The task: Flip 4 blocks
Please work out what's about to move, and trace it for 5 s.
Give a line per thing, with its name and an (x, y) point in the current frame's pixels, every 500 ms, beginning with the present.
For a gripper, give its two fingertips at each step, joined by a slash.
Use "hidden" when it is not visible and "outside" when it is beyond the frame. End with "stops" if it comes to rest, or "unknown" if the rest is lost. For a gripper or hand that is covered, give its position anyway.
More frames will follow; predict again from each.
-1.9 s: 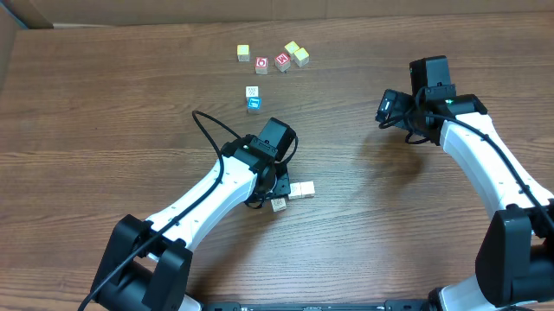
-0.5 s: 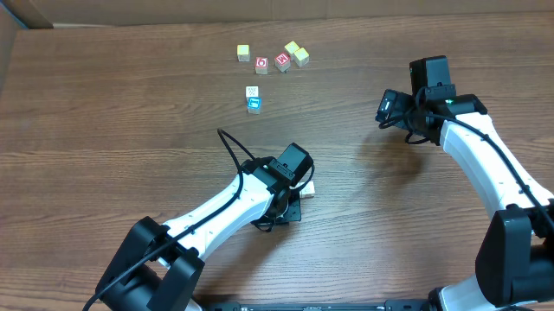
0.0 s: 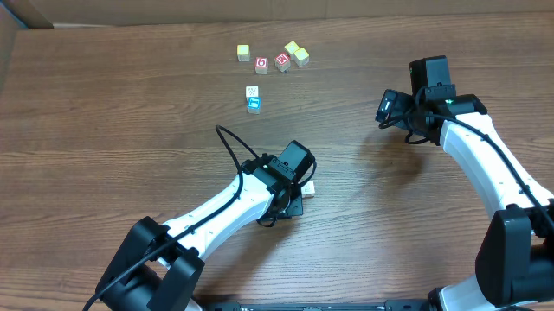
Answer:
robot's left gripper: (283, 210)/(283, 210) (284, 205)/(284, 205) (277, 198)/(278, 198) (267, 209)/(267, 209) (270, 216)/(270, 216) (264, 208)/(264, 208) (268, 199)/(270, 198) (261, 190)/(261, 190) (279, 210)/(279, 210) (281, 206)/(281, 206) (278, 204)/(278, 204)

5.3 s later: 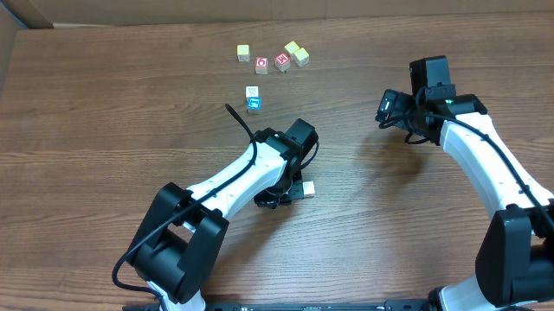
robot's left gripper: (279, 202)/(279, 202) (277, 197)/(277, 197) (262, 185)/(262, 185) (267, 191)/(267, 191) (268, 195)/(268, 195) (270, 196)/(270, 196) (271, 193)/(271, 193) (243, 137)/(264, 133) (241, 105)/(262, 104) (244, 105)/(263, 106) (252, 103)/(258, 104)

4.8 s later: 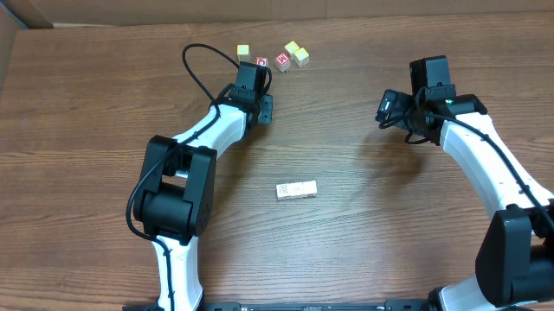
robot's left gripper: (249, 104)/(261, 105) (248, 106)/(254, 107) (230, 151)/(237, 150) (254, 189)/(260, 189) (252, 194)/(267, 192) (249, 185)/(258, 183) (245, 204)/(245, 204) (248, 208)/(249, 208) (254, 202)/(255, 202) (256, 197)/(257, 197) (259, 195)/(260, 195)

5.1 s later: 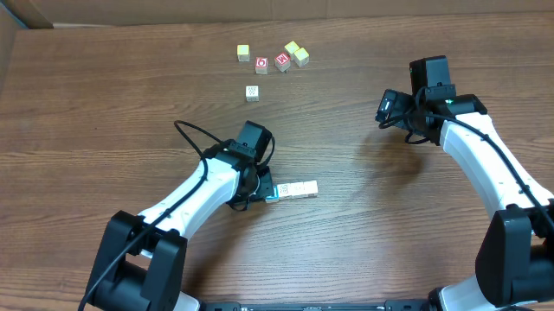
robot's left gripper: (257, 195)/(257, 194) (255, 165)/(255, 165) (253, 161)/(254, 161) (236, 161)/(236, 161) (243, 176)/(243, 175) (251, 190)/(251, 190) (256, 198)/(256, 198) (257, 200)/(257, 200) (257, 198)/(258, 198) (258, 196)/(258, 196) (254, 195)/(254, 195)
robot's right gripper: (384, 110)/(423, 122) (384, 110)/(423, 122) (377, 121)/(415, 133) (376, 152)/(376, 152) (335, 176)/(335, 176) (332, 180)/(332, 180) (327, 180)/(327, 180) (326, 184)/(326, 184) (320, 183)/(320, 183) stops

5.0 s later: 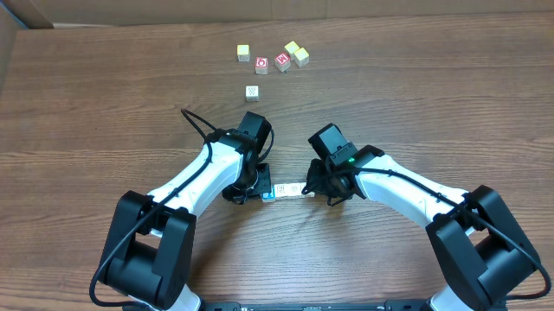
white picture block: (281, 192) (281, 192) (281, 192) (281, 192) (281, 191) (280, 191) (281, 187) (282, 182) (282, 182) (282, 178) (281, 175)
blue letter block: (268, 194) (268, 194) (268, 194) (268, 194) (268, 194) (267, 194) (267, 189) (269, 184) (269, 182) (269, 176) (269, 170)
robot's left gripper: (254, 195)/(254, 195) (255, 198)/(255, 198) (255, 198)/(255, 198) (254, 197)/(254, 197) (254, 196)/(255, 196) (255, 195)/(255, 195) (257, 190)/(257, 190) (258, 182)/(258, 182) (258, 181)/(258, 181) (258, 173)/(258, 173) (260, 162)/(260, 162)

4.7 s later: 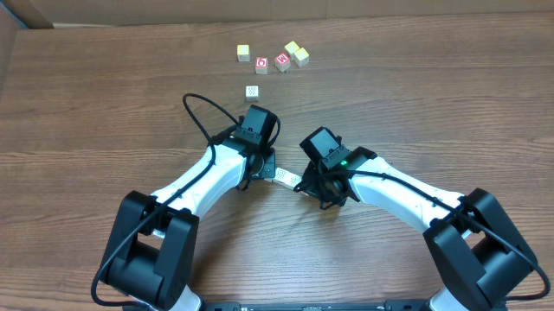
robot's left gripper: (258, 168)/(258, 168) (260, 161)/(261, 161) (257, 161)/(261, 161) (256, 160)/(259, 160) (255, 159)/(255, 159) (254, 164)/(254, 164) (254, 164)/(254, 164) (256, 165)/(256, 165) (257, 162)/(257, 162) (253, 151)/(253, 151) (257, 145)/(257, 145)

